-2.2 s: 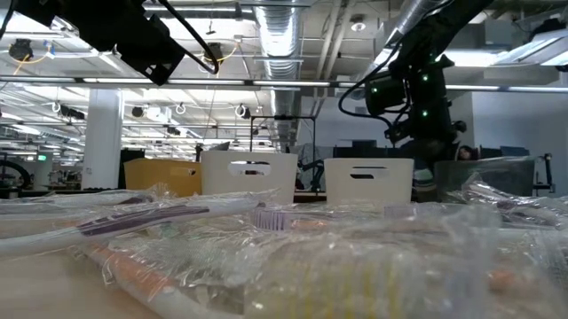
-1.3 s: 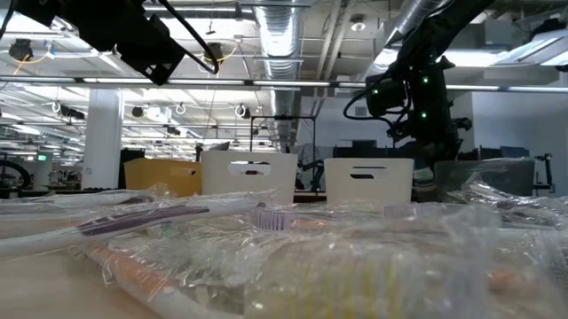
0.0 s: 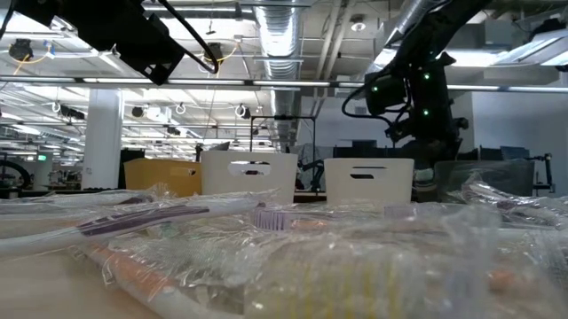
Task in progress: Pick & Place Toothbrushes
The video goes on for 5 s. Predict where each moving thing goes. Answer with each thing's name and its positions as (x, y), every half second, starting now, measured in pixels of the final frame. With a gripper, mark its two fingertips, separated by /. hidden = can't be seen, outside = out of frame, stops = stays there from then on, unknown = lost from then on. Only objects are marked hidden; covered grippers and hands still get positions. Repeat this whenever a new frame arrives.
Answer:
robot's left gripper: (175, 55)/(159, 42) (174, 57)/(159, 44) (167, 73)/(151, 61) stops
robot's right gripper: (442, 181)/(444, 179) (438, 149)/(442, 144) (452, 154)/(447, 147) (448, 163)/(443, 156) (448, 182)/(443, 174) (448, 185)/(446, 181) (451, 183)/(451, 182) (452, 181)/(453, 181) (441, 178)/(442, 178) (448, 189)/(449, 188) (448, 192)/(454, 190)

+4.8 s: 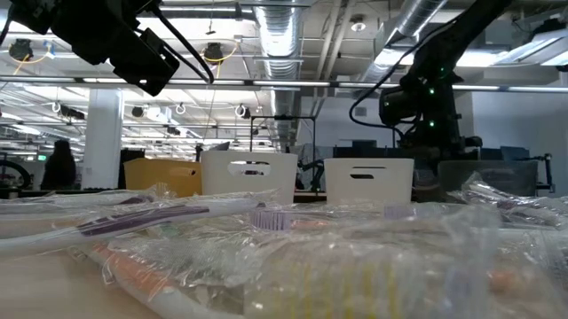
robot's left gripper: (167, 73)/(151, 61) (167, 74)/(151, 61) (167, 73)/(151, 62) outside outside (80, 7)/outside outside (6, 195)/outside outside outside (32, 149)/(32, 149)
robot's right gripper: (447, 193)/(452, 191) (437, 164)/(444, 161) (413, 106)/(414, 108) (350, 58)/(343, 58) (377, 80)/(368, 77) (335, 66)/(331, 63) (327, 56)/(320, 56) (326, 79)/(318, 81) (335, 65)/(324, 67) (340, 61)/(328, 64) (351, 44)/(337, 45)

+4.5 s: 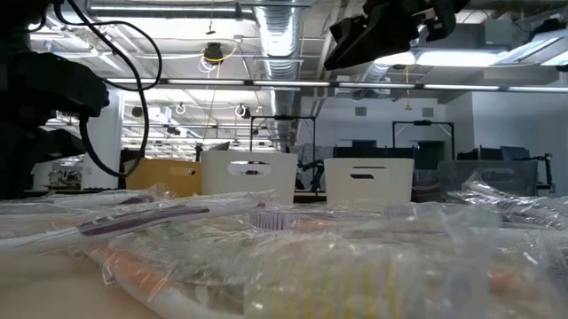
wrapped blue and white toothbrush: hidden hidden (154, 25) (201, 22) (230, 56) (241, 113) (249, 137) (253, 144) (253, 146) (252, 160) hidden
robot's left gripper: outside (32, 149)/(32, 149) (146, 32)/(146, 32) (202, 4)/(202, 4) (234, 91)/(234, 91) (243, 138)/(243, 138) (246, 144)/(246, 144) (246, 150)/(246, 150) (245, 150)/(245, 150) (247, 168)/(247, 168) (248, 168)/(249, 166)
robot's right gripper: (340, 61)/(328, 64) (351, 44)/(337, 45) (377, 23)/(362, 26) (401, 10)/(385, 18) (396, 19)/(382, 27) (397, 38)/(384, 42) (390, 43)/(379, 47) (391, 51)/(380, 54) stops

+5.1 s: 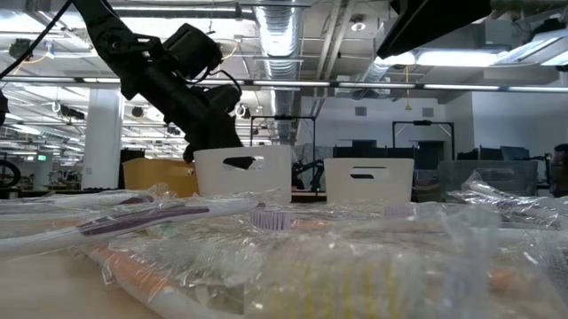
robot's left gripper: (248, 167)/(250, 165) (257, 86)/(258, 82) (220, 60)/(212, 56) (153, 131)/(138, 130) (134, 169)/(120, 171) (149, 167)/(124, 171) (145, 182)/(117, 186) (146, 197)/(123, 203) (138, 209)/(113, 215) (133, 217)/(119, 220) (133, 212)/(129, 213)
robot's right gripper: (391, 51)/(381, 55) (392, 52)/(382, 56) (393, 52)/(383, 57) (393, 52)/(383, 57) (393, 52)/(383, 57) (392, 51)/(382, 56) (392, 51)/(382, 56) (392, 51)/(382, 56) (392, 51)/(382, 56) (392, 51)/(382, 56) (387, 66)/(377, 72)

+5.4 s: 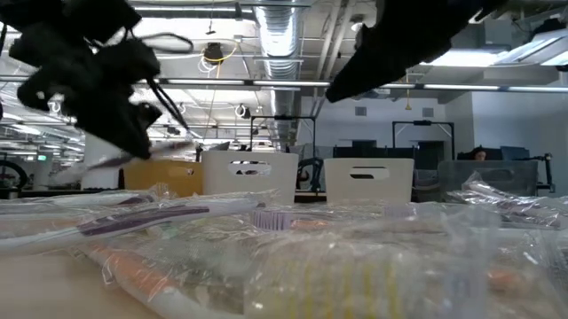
wrapped purple and white toothbrush: (122, 160) (138, 37) (189, 28) (196, 22) (202, 21) (217, 28) (227, 19) (242, 26) (258, 38) (316, 36) (386, 29)
robot's left gripper: (150, 156)/(148, 156) outside outside outside outside outside outside outside outside outside (200, 37)/(195, 34)
robot's right gripper: (334, 90)/(329, 97) (302, 80)/(300, 87) (264, 34)/(265, 41) (242, 39)/(247, 45) (232, 13)/(237, 21) outside outside/(228, 6) (231, 11)/(232, 12) (236, 20)/(236, 20) (288, 61)/(288, 61) (367, 25)/(367, 25)

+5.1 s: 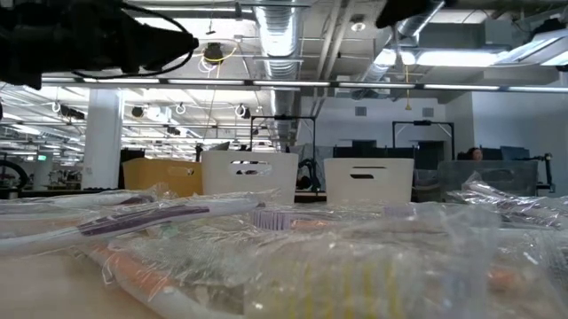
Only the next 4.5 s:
wrapped purple and white toothbrush: (395, 28) (402, 35) (399, 67) (386, 96) (386, 105) (376, 123) (367, 141) (368, 148) hidden hidden
robot's left gripper: (198, 42)/(193, 40) (193, 66)/(187, 65) (192, 76)/(187, 76) (192, 87)/(185, 88) (189, 103)/(182, 103) (190, 100)/(183, 100) (191, 95)/(184, 95) stops
robot's right gripper: (378, 26)/(379, 26) (387, 31)/(387, 31) (384, 86)/(384, 86) (371, 106)/(372, 106) (391, 114)/(391, 114) (367, 105)/(367, 105) (354, 144)/(354, 145) (357, 163)/(358, 164) (362, 165)/(368, 167) (362, 144)/(368, 148)

